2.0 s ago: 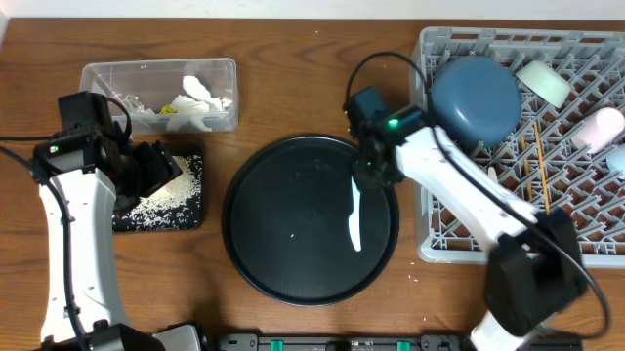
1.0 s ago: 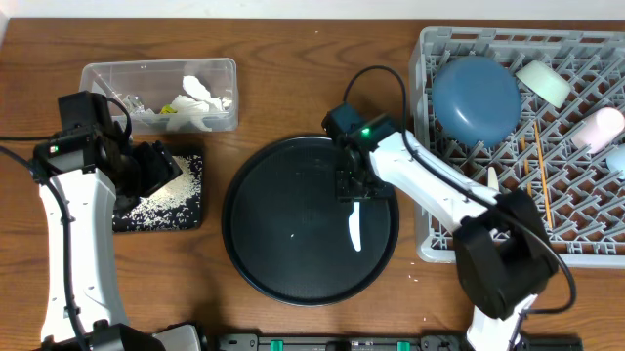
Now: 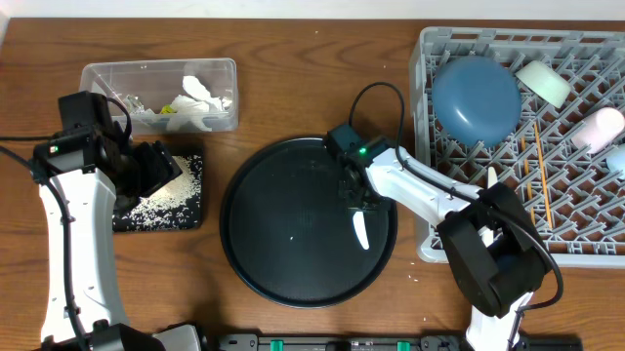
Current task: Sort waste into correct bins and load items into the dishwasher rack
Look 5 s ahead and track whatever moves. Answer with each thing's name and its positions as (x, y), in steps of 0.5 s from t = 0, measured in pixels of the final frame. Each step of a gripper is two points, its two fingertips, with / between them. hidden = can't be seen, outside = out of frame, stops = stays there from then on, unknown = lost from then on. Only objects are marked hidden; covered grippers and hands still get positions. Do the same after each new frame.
pale blue plastic knife: (357, 210) (357, 210) (376, 201) (439, 176) (508, 167) (508, 166) (498, 173) (494, 185) (492, 193) stops
robot's left gripper: (140, 197)/(174, 171) (140, 197)/(174, 171) (140, 197)/(174, 171) (140, 197)/(174, 171) (140, 197)/(174, 171) (140, 197)/(174, 171) (140, 197)/(174, 171) (146, 193)/(181, 169) (220, 151)/(261, 149) (187, 193)/(229, 187) (168, 202)/(212, 196)
robot's right gripper: (357, 205)/(364, 206) (361, 206)/(361, 206) (370, 192)/(370, 192) (451, 165)/(451, 165) (526, 159)/(526, 159) (509, 165)/(509, 165) (490, 161)/(509, 163) (480, 163)/(507, 166) (460, 125)/(490, 126) (456, 148)/(504, 151) (470, 180)/(524, 182)

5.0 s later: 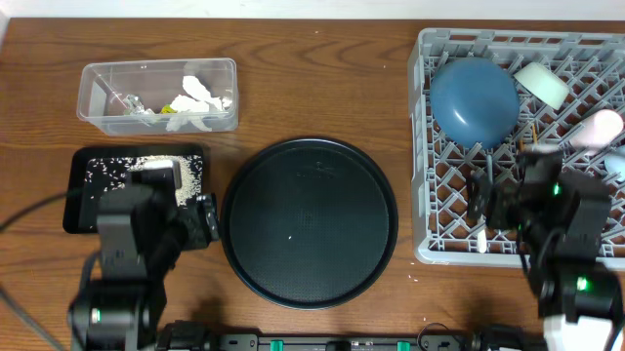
robot's right gripper: (470, 180)/(524, 182) (461, 215)/(514, 219) (460, 220)/(512, 224) (466, 205)/(521, 206) (455, 193)/(512, 187) (452, 201)/(507, 196) stops

